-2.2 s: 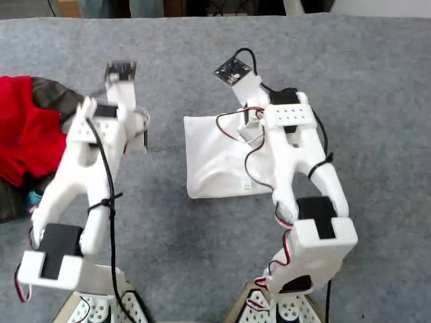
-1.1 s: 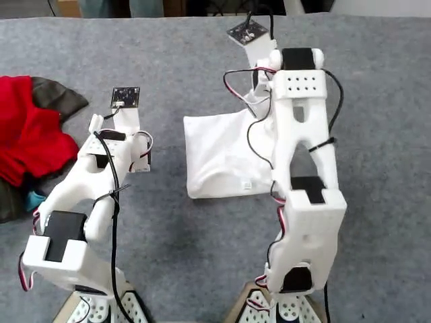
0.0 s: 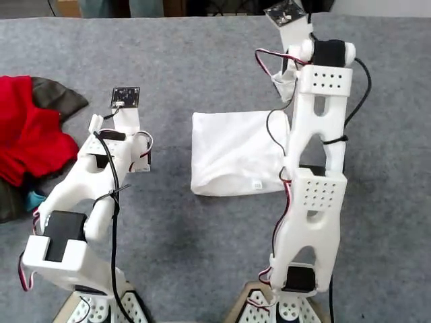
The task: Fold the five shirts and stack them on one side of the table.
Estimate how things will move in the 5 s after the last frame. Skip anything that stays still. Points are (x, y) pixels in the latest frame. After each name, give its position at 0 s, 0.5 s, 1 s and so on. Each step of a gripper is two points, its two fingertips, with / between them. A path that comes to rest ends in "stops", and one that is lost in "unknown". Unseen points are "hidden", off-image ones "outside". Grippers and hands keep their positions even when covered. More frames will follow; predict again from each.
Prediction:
white folded shirt: (240, 153) (240, 153) (247, 156) (249, 156) (248, 156) stops
left gripper: (131, 168)/(135, 168) (131, 168)/(135, 168) (131, 167)/(135, 167) (179, 141)/(183, 142) (199, 135)/(203, 135) (193, 124)/(197, 125) (191, 120)/(195, 121) (186, 134)/(190, 135) stops
right gripper: (288, 105)/(297, 101) (271, 161)/(286, 155) (287, 181)/(294, 178) (301, 178)/(307, 175) (292, 186)/(297, 184) (289, 185)/(295, 183) (307, 155)/(314, 152) (299, 130)/(306, 127) (297, 128)/(305, 125) (299, 131)/(308, 128) (302, 138)/(312, 135)

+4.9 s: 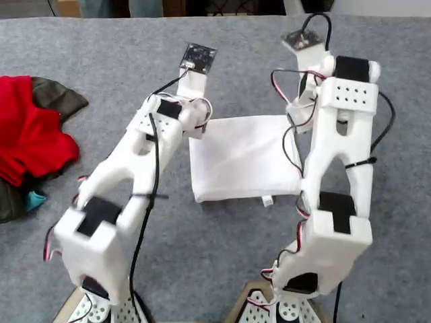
white folded shirt: (245, 157) (244, 157) (244, 157) (243, 157) (243, 157) (243, 157) (243, 157) (245, 153) (254, 148) (290, 142) (326, 136)
left gripper: (189, 136)/(193, 137) (175, 140)/(179, 141) (161, 143)/(165, 144) (146, 147)/(150, 148) (139, 157)/(143, 158) (131, 167)/(135, 168) (125, 176)/(129, 177) (125, 176)/(129, 177) (124, 176)/(128, 177) (121, 176)/(125, 176) (117, 175)/(121, 176)
right gripper: (300, 133)/(310, 130) (310, 158)/(320, 156) (320, 183)/(330, 182) (330, 207)/(341, 209) (308, 200)/(321, 203) (286, 193)/(302, 197) (267, 187)/(286, 192) (275, 178)/(287, 181) (289, 168)/(295, 170) (323, 156)/(329, 158) (356, 143)/(363, 146)

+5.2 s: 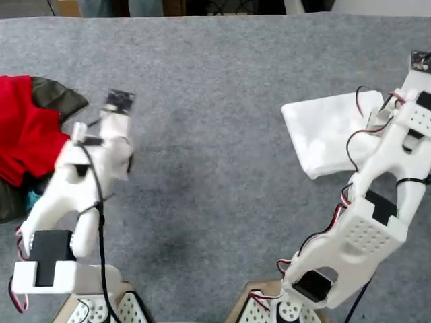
red shirt: (27, 133) (27, 133) (27, 132) (40, 122) (160, 156) (179, 182) stops
left gripper: (116, 175)/(120, 176) outside outside (46, 86)/(42, 92) (182, 128)/(176, 135) (166, 116)/(129, 145) (106, 148)/(66, 174) (138, 143)/(96, 168) (123, 147)/(94, 175) (119, 151)/(92, 177) (114, 156)/(91, 178)
right gripper: (370, 138)/(376, 141) (355, 122)/(383, 131) (347, 119)/(380, 127) (343, 119)/(378, 125) (341, 120)/(376, 127) (320, 123)/(361, 126) (261, 164)/(296, 153) (266, 191)/(299, 175) (272, 182)/(300, 170) (273, 179)/(300, 170) (274, 176)/(300, 170)

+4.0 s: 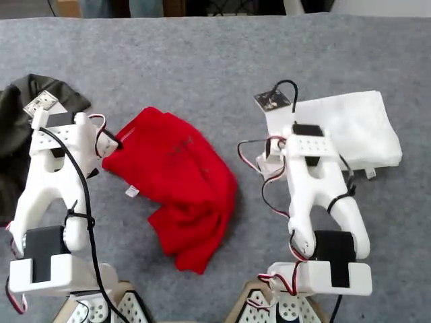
red shirt: (179, 182) (179, 182) (179, 182) (179, 182) (179, 182) (180, 183) (159, 170) (139, 168) (126, 171) (113, 174) (123, 170)
left gripper: (123, 147)/(94, 175) (119, 151)/(92, 177) (114, 156)/(91, 178) (110, 160)/(90, 180) (117, 163)/(100, 176) (113, 166)/(104, 172) (48, 121)/(44, 126) outside outside outside outside
right gripper: (272, 182)/(300, 170) (273, 179)/(300, 170) (274, 176)/(300, 170) (275, 174)/(300, 170) (275, 174)/(300, 170) (275, 174)/(300, 170) (268, 176)/(294, 171) (249, 178)/(270, 173) (230, 179)/(246, 173) (211, 179)/(221, 174) (233, 145)/(239, 141)

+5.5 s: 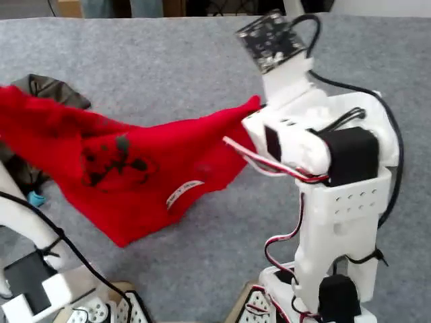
red shirt: (127, 159) (133, 151) (140, 143) (144, 135) (141, 133) (144, 129) (156, 122) stops
left gripper: outside outside outside (15, 124)/(11, 130) (14, 133)/(11, 139) (17, 138)/(13, 144) (25, 137)/(21, 143) (28, 139)/(25, 145) stops
right gripper: (259, 110)/(265, 108) (236, 132)/(248, 126) (213, 153)/(230, 144) (196, 168)/(216, 157) (202, 159)/(216, 151) (214, 143)/(226, 137) (234, 114)/(250, 109) (206, 145)/(225, 136) (178, 165)/(201, 152) (169, 170)/(191, 156) (168, 169)/(189, 155)

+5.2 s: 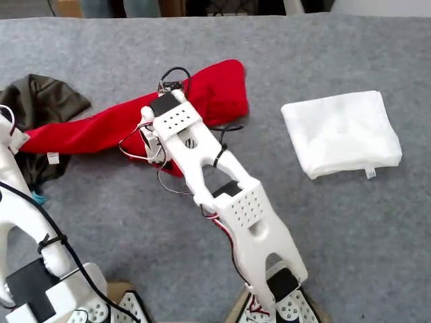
red shirt: (158, 121) (158, 122) (157, 123) (161, 115) (178, 103) (188, 117) (188, 149) (180, 139) (177, 126) (185, 145) (187, 155)
left gripper: (28, 140)/(25, 145) (30, 142)/(26, 147) (31, 144)/(27, 149) (30, 131)/(27, 136) (15, 105)/(11, 109) (22, 97)/(17, 100) (50, 102)/(45, 104) (61, 71)/(56, 73) (73, 60)/(68, 63) (94, 117)/(89, 120) (98, 153)/(93, 156)
right gripper: (168, 168)/(189, 155) (168, 168)/(182, 159) (169, 168)/(176, 164) (218, 124)/(224, 121) (293, 45)/(306, 45) (306, 17)/(324, 18) (279, 27)/(294, 27) (259, 16)/(272, 16) (255, 16)/(265, 15) (265, 73)/(272, 72) (267, 128)/(275, 126)

